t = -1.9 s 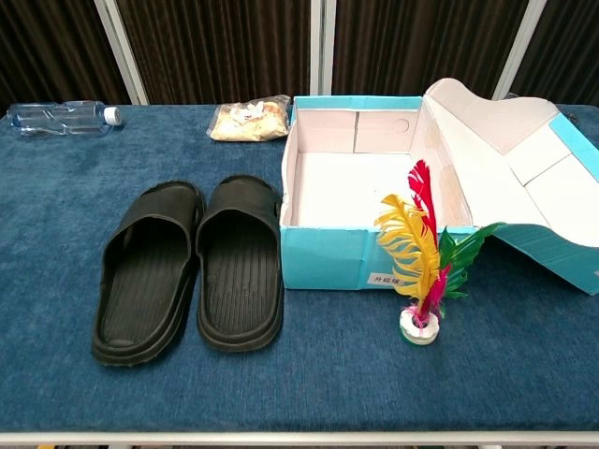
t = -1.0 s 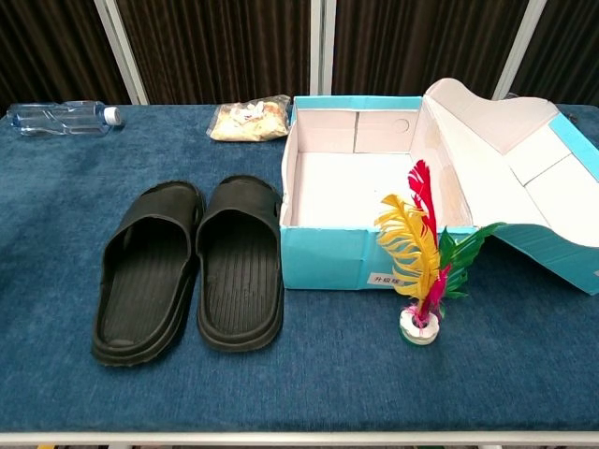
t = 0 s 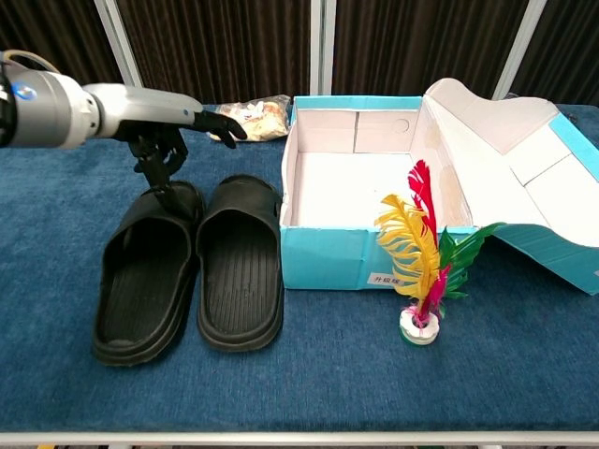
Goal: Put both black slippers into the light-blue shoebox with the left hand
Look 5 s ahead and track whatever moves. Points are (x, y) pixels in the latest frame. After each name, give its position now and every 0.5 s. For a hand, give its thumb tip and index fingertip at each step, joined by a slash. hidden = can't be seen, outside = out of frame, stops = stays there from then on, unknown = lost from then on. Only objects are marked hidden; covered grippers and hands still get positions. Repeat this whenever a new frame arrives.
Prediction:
black slipper: (240, 263) (240, 263) (236, 258) (215, 236) (195, 125) (323, 28) (382, 75) (399, 127) (401, 159) (398, 169) (391, 181)
black slipper: (148, 273) (148, 273) (144, 274) (127, 278) stops
left robot hand: (188, 216)/(245, 138) (203, 227)/(246, 157) (212, 230)/(242, 175) (202, 199)/(224, 152) (167, 88)/(180, 45) (285, 7)/(298, 0) (357, 52)/(347, 15) (368, 106)/(364, 70) (371, 146)/(369, 102) (361, 165)/(368, 110) (359, 183)/(371, 110)

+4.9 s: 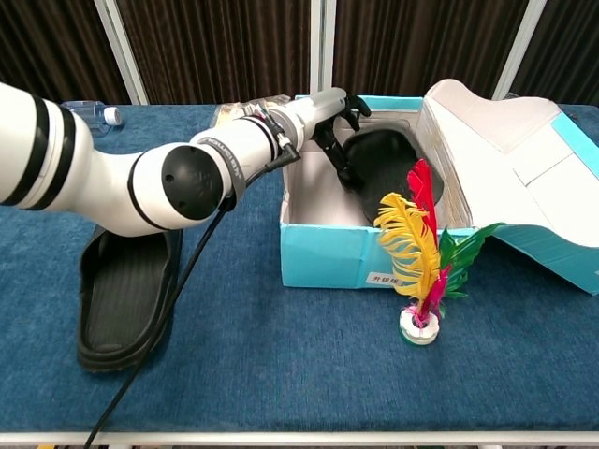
black slipper: (391, 178) (390, 192) (390, 192) (390, 192) (389, 197) stops
black slipper: (130, 278) (130, 278) (130, 278) (130, 278) (130, 278) (130, 278) (130, 278) (130, 278) (129, 276) (127, 262) (177, 144)
left robot hand: (358, 185)/(369, 114) (361, 175)/(378, 94) (371, 149)/(400, 53) (364, 203)/(420, 109) (350, 229)/(405, 154) (372, 163)/(425, 56) (159, 167)/(200, 76) (112, 218)/(155, 141) (111, 238)/(150, 179) (118, 226)/(142, 184) (167, 122)/(182, 83)

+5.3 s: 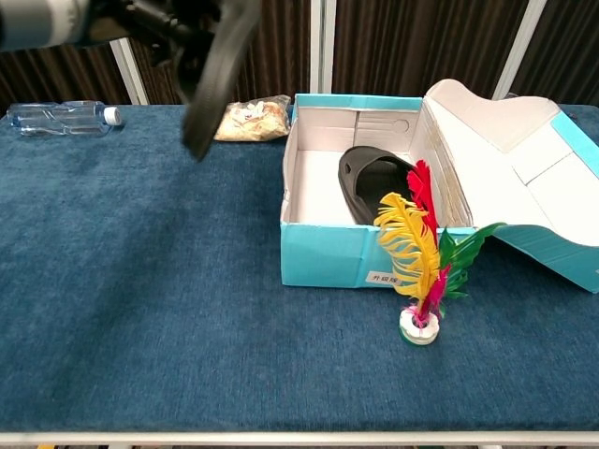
black slipper: (387, 195) (387, 195) (386, 195) (384, 194) (381, 198) (378, 202) stops
black slipper: (215, 58) (333, 80) (354, 123) (344, 150) (343, 170) (337, 178) (334, 180) (334, 180) (334, 180) (329, 182) (324, 184)
light-blue shoebox: (427, 190) (427, 190) (426, 189) (421, 187) (415, 189) (412, 194) stops
left robot hand: (202, 47)/(213, 7) (323, 66)/(321, 28) (337, 104)/(330, 61) (330, 136)/(324, 88) (326, 167)/(325, 113) (320, 182)/(326, 117) (314, 179)/(336, 96) (303, 145)/(333, 64) (315, 126)/(355, 83) (317, 139)/(359, 117) (304, 143)/(346, 120)

